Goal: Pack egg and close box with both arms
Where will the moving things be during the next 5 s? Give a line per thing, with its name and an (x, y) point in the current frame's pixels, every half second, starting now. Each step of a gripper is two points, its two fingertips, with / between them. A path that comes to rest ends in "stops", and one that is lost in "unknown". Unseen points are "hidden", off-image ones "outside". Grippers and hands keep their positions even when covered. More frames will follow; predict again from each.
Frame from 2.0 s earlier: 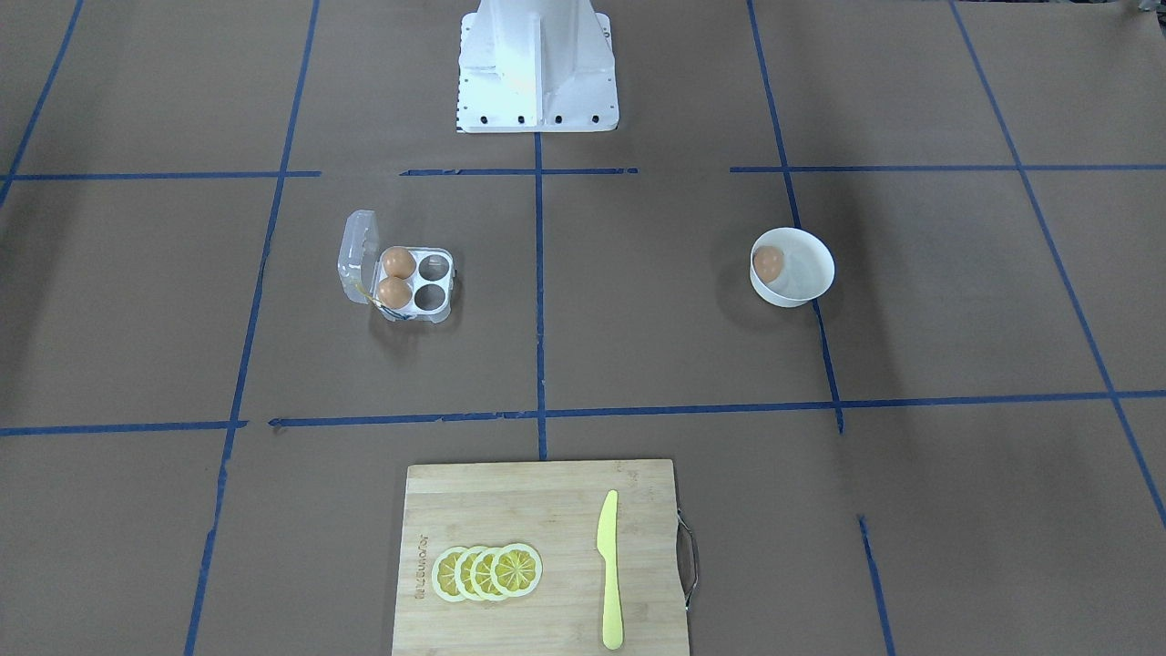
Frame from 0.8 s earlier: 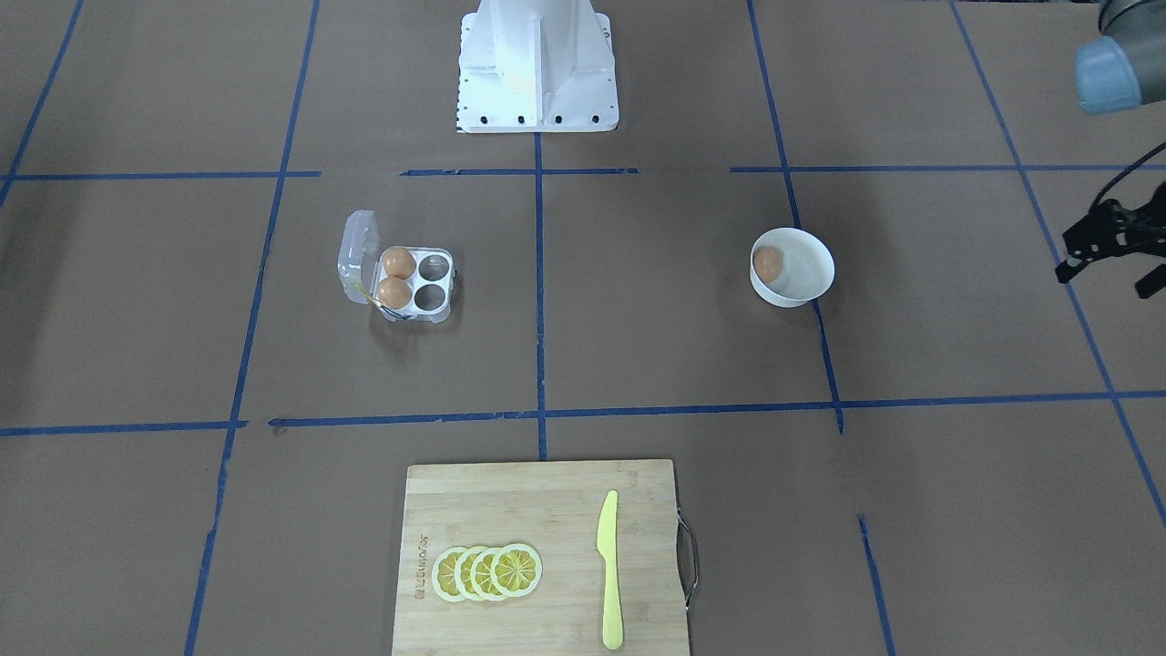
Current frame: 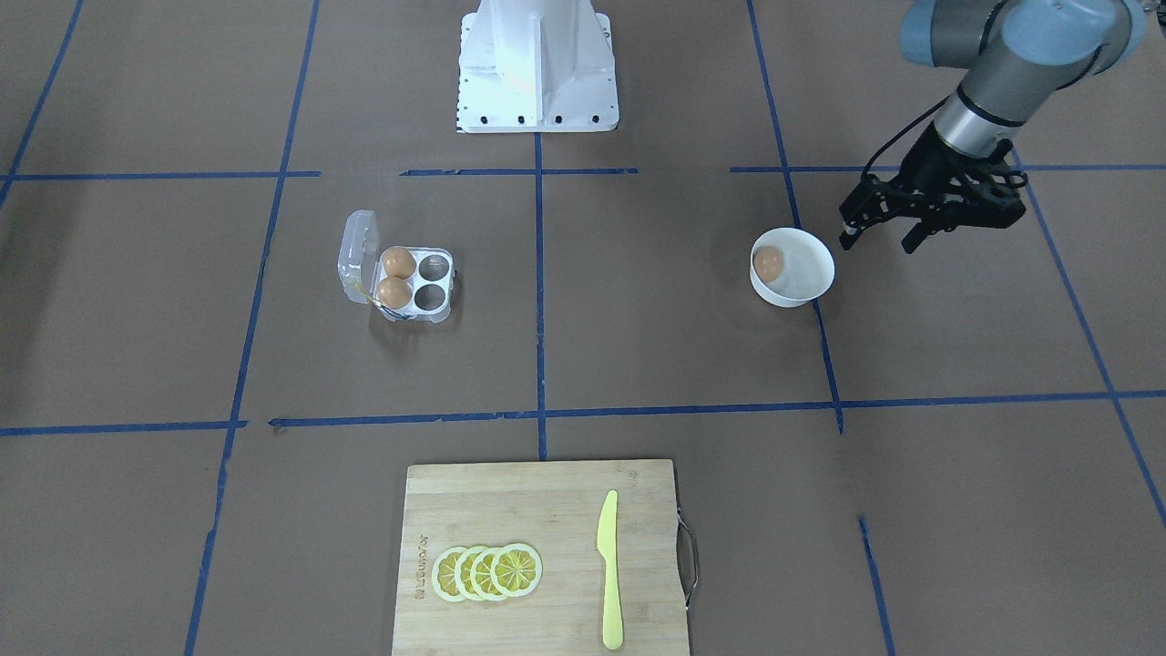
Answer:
brown egg: (769, 264) (769, 264) (769, 264) (769, 264) (772, 265) (775, 266) (779, 265) (784, 265) (739, 263) (666, 260) (593, 257)
robot's left gripper: (906, 251)/(848, 247) (849, 258)/(797, 255) (823, 268)/(776, 266) (813, 266)/(766, 263) (801, 268)/(755, 264) (801, 272)/(757, 269) (800, 273)/(760, 271) (795, 274)/(765, 272) (799, 269)/(770, 267) (788, 264)/(757, 259) (612, 274)/(582, 262)

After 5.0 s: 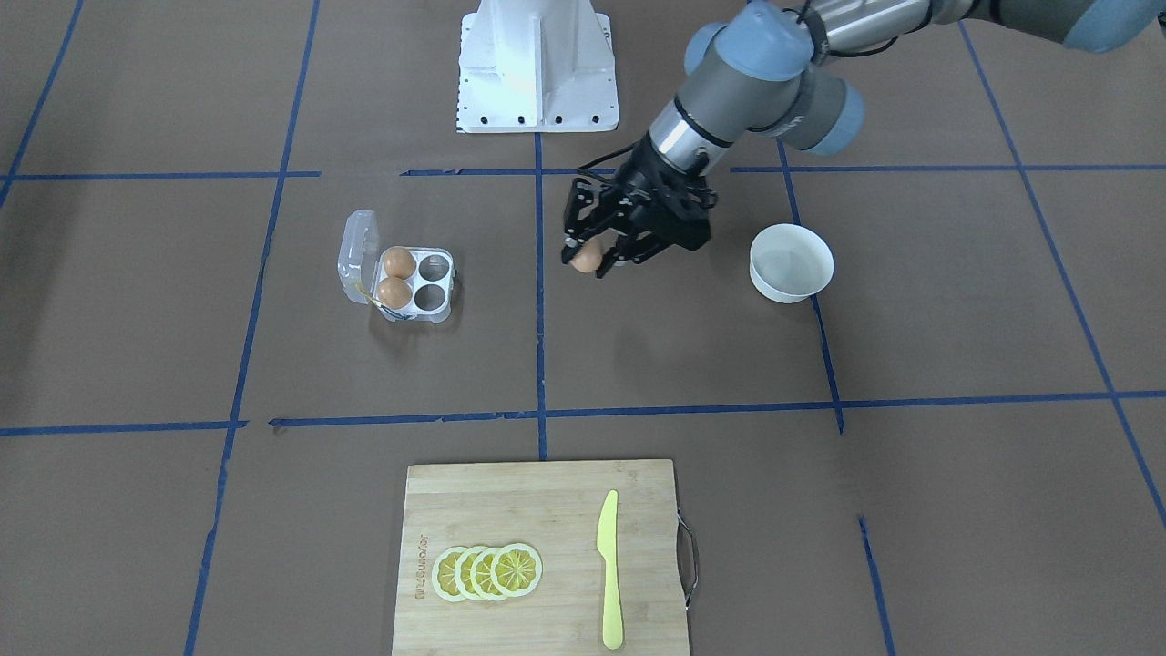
brown egg: (587, 257) (450, 252) (428, 264) stops
robot's left gripper: (594, 273)/(564, 260) (453, 268)/(423, 252) (436, 283)/(407, 267) (433, 282)/(399, 264) (459, 294)/(398, 267) (539, 288)/(472, 267) (668, 266)/(591, 249) (820, 280)/(733, 267) (870, 291)/(783, 277) (906, 300)/(820, 284) (1039, 309)/(946, 290)
robot's right gripper: outside outside outside outside outside outside (147, 273)/(101, 276) (291, 250)/(289, 251) (392, 239)/(392, 239) (507, 219)/(505, 220) (492, 236)/(454, 240)

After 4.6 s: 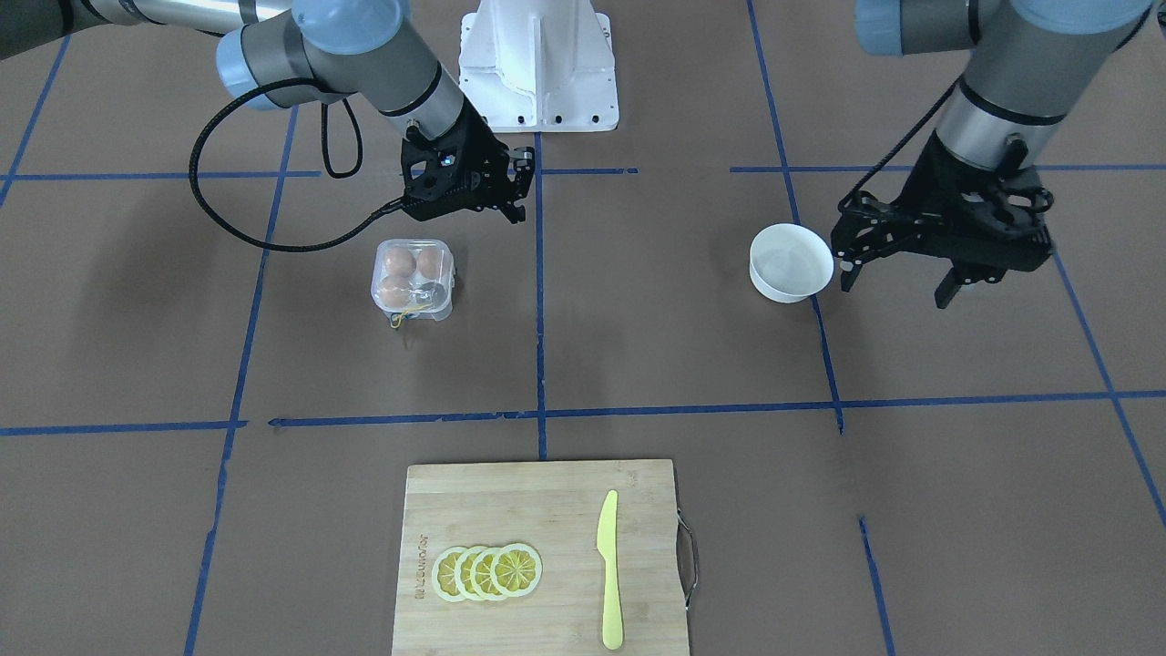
robot's left gripper: (932, 303)/(845, 287) (1086, 310)/(991, 291) outside outside outside outside outside outside outside stops
robot's right gripper: (519, 216)/(516, 217) (453, 245)/(404, 249) (226, 271)/(138, 279) outside outside outside outside outside stops

